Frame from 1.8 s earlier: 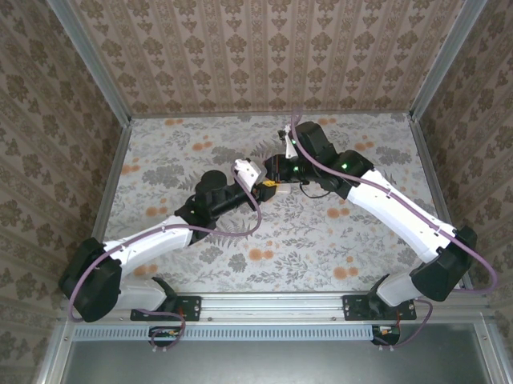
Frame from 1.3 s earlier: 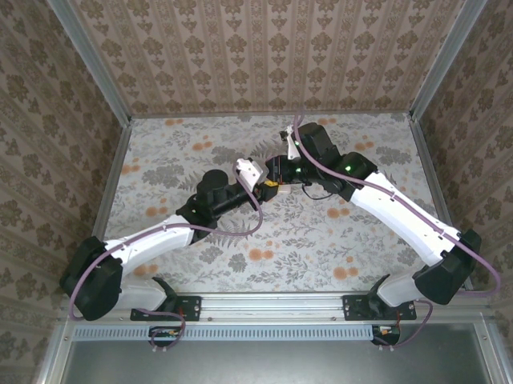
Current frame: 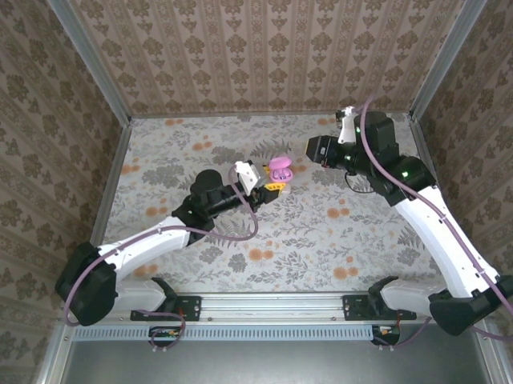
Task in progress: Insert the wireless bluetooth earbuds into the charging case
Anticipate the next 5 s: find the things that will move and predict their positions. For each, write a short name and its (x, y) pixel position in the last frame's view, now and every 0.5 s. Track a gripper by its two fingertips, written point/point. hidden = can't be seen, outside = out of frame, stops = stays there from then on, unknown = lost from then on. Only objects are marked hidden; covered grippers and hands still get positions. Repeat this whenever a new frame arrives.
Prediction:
pink earbud charging case: (281, 170) (282, 174) (283, 177) (285, 176) (285, 200) (286, 205) (287, 211) stops
robot's left gripper: (278, 173)/(283, 183) (281, 179)/(285, 189) (281, 179)/(285, 188) (282, 174)/(287, 183) (279, 200)/(285, 206) (285, 211)/(291, 217) (284, 205)/(293, 216) (259, 193)/(279, 213) (160, 168)/(191, 169) (154, 188)/(183, 189) (162, 182)/(189, 185)
robot's right gripper: (307, 146)/(316, 147) (289, 149)/(299, 151) (285, 165)/(293, 167) (300, 169)/(311, 170) (312, 173)/(323, 178) (315, 179)/(326, 184) (320, 180)/(330, 186) (340, 174)/(362, 182) (344, 182)/(371, 184) (338, 187)/(365, 184) (343, 177)/(371, 177)

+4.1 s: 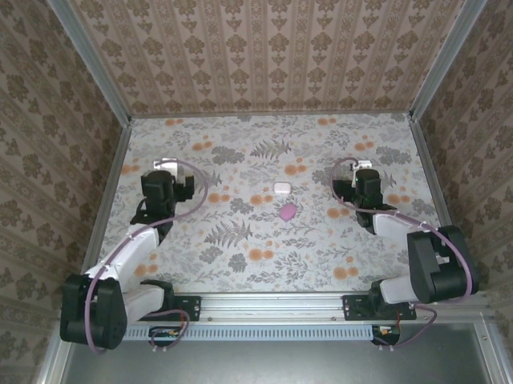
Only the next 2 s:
robot's left gripper: (154, 176)/(185, 177) (156, 186)/(185, 188) (159, 185)/(186, 186) stops

